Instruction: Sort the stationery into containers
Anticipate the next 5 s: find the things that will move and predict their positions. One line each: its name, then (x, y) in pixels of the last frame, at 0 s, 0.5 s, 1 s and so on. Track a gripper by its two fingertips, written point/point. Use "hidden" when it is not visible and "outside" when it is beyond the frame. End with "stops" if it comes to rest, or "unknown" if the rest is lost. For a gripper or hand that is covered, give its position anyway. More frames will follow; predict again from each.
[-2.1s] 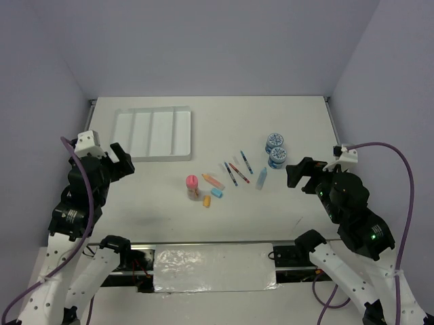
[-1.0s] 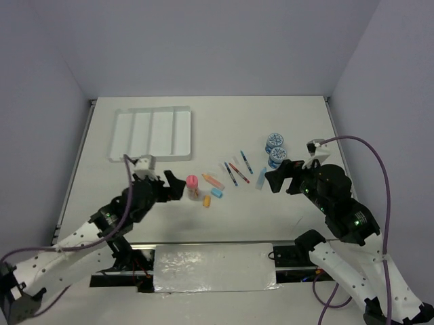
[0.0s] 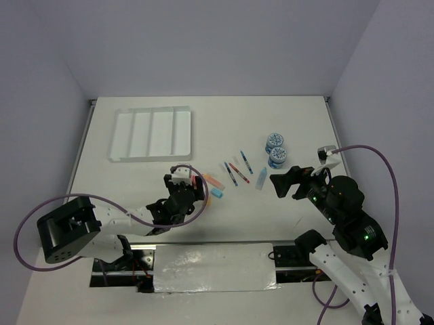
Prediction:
pink-capped tube of pencils: (193, 187) hidden (187, 135) (179, 135) (178, 136) (181, 140) (178, 140) (178, 140) (178, 140) (178, 140) hidden
dark blue pen: (231, 174) (231, 174) (231, 174) (231, 174) (231, 174) (231, 174) (231, 174) (231, 174) (231, 174) (237, 168) (255, 150)
robot's left gripper: (182, 179)/(202, 180) (188, 170)/(201, 170) (174, 107)/(188, 106) (174, 132)/(186, 133) (171, 129)/(186, 128) (161, 125)/(182, 122) (121, 161)/(146, 154) (124, 168)/(148, 163) (125, 168)/(150, 163) (127, 168)/(152, 163) (173, 161)/(197, 155)
robot's right gripper: (270, 173)/(293, 170) (271, 173)/(294, 170) (271, 175)/(294, 172) (270, 177)/(292, 173) (268, 178)/(290, 174) (252, 180)/(273, 177) (235, 172)/(243, 170) (229, 171)/(235, 169) (229, 174)/(234, 173) (229, 171)/(231, 170) (251, 147)/(253, 147)

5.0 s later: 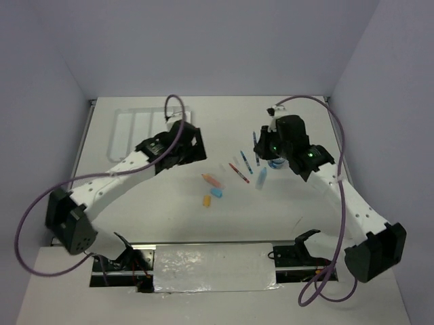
dark blue pen: (256, 148) (272, 160) (270, 163) (269, 164) (268, 164) (267, 164) (265, 163) (249, 176) (225, 188) (209, 184) (207, 180)
clear pen cap: (222, 167) (222, 167) (222, 167) (222, 167) (222, 167) (222, 167) hidden hidden (213, 153) (207, 154) (207, 154)
robot's left gripper: (179, 158)/(202, 153) (211, 161)/(230, 156) (212, 164)/(226, 160) (214, 166)/(224, 162) (215, 167)/(223, 164) (216, 168)/(224, 165) (220, 167)/(224, 165) (225, 147)/(229, 145) (208, 148)/(212, 148) (205, 148)/(208, 148) (205, 149)/(208, 149)
robot's right gripper: (255, 148)/(257, 148) (271, 157)/(273, 157) (269, 161)/(271, 161) (267, 162)/(269, 162) (267, 162)/(269, 162) (266, 164)/(268, 163) (262, 164)/(264, 163) (254, 171)/(256, 171) (218, 191)/(219, 190) (208, 182)/(209, 181) (206, 180)/(208, 179)

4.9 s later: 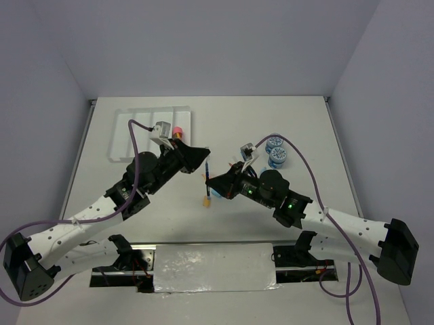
dark blue pen: (207, 179) (207, 181) (208, 181) (209, 181) (210, 181) (209, 178) (209, 174) (207, 167) stops
clear pen cap: (207, 154) (207, 154) (206, 154) (207, 154) (207, 154) (208, 155) (207, 153) (203, 141) (200, 137) hidden (231, 142)
teal-blue pen: (246, 162) (246, 162) (246, 162) (246, 162) (246, 162) (246, 162) (246, 162) hidden hidden hidden (256, 160)
robot's right gripper: (206, 180)/(208, 180) (206, 181)/(208, 180) (207, 181)/(208, 181) (208, 181)/(209, 181) (208, 181)/(210, 180) (208, 178)/(209, 177) (209, 174)/(211, 173) (205, 167)/(207, 166) (203, 168)/(205, 167) (202, 170)/(204, 168) (199, 175)/(205, 168)

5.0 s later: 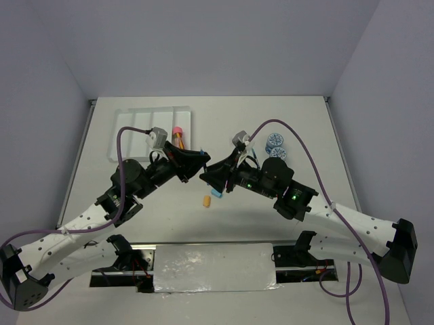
dark blue pen: (205, 167) (207, 166) (218, 164) (246, 158) hidden hidden (273, 181) (273, 181) (268, 184) (253, 183) (221, 189)
clear pen cap: (231, 142) (231, 142) (231, 142) (231, 142) (231, 142) hidden hidden hidden hidden hidden (199, 137)
robot's left gripper: (207, 154)/(209, 156) (210, 153)/(212, 155) (217, 153)/(219, 155) (207, 112)/(230, 110) (212, 134)/(232, 132) (223, 131)/(241, 129) (225, 139)/(237, 138) (227, 142)/(234, 142) (227, 144)/(230, 144) (223, 126)/(227, 125) (202, 139)/(205, 139)
robot's right gripper: (199, 175)/(205, 168) (200, 173)/(202, 171) (204, 168)/(205, 167) (243, 163)/(245, 162) (266, 170)/(268, 170) (262, 180)/(264, 180) (262, 182)/(264, 182) (262, 183)/(264, 182) (256, 186)/(258, 186) (245, 186)/(246, 186) (209, 197)/(210, 196)

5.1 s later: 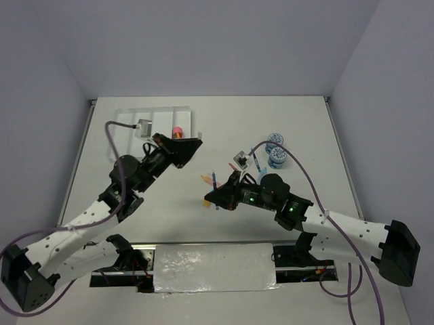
dark blue pen: (216, 190) (194, 189) (187, 188) (189, 187) (190, 185) (193, 183) (193, 181) (190, 179) (189, 177) (190, 176) (189, 174)
clear pen cap: (199, 137) (178, 148) (182, 156) (183, 155) (186, 155) (188, 156) (187, 154) (183, 152) stops
robot's left gripper: (198, 139)/(201, 140) (179, 150)/(180, 152) (183, 157)/(183, 159) (184, 157)/(184, 159) (186, 157)/(187, 159) (187, 158)/(188, 160) (187, 157)/(188, 159) (185, 155)/(186, 157) (184, 154)/(185, 156) (185, 153)/(187, 156) (184, 154)/(187, 159)
robot's right gripper: (205, 196)/(206, 195) (179, 194)/(180, 192) (176, 195)/(177, 193) (179, 193)/(180, 191) (179, 190)/(180, 188) (182, 187)/(183, 185) (182, 185)/(183, 183) (179, 182)/(181, 181) (178, 181)/(179, 179) (180, 180)/(181, 178) (178, 178)/(180, 176)

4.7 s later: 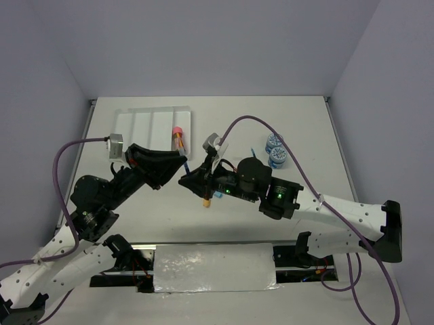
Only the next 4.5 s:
dark blue pen: (189, 175) (188, 173) (187, 170) (189, 173) (191, 184) (190, 186) (190, 186) (191, 185) (191, 180) (192, 177)
clear pen cap: (182, 152) (181, 151) (181, 149) (184, 154) (188, 168) (187, 169) (186, 170) (186, 168) (187, 164) hidden
robot's left gripper: (184, 152)/(187, 156) (183, 154)/(188, 161) (189, 156)/(193, 161) (192, 161)/(194, 163) (197, 176)/(197, 180) (196, 181)/(195, 185) (197, 179)/(197, 183) (198, 176)/(198, 182) (189, 153)/(199, 176) (182, 133)/(195, 152)
robot's right gripper: (178, 180)/(180, 178) (178, 175)/(180, 173) (177, 174)/(179, 172) (177, 176)/(179, 172) (190, 204)/(191, 187) (189, 203)/(189, 189) (185, 196)/(185, 186) (183, 190)/(184, 187) (185, 183)/(186, 180) (185, 180)/(186, 178)

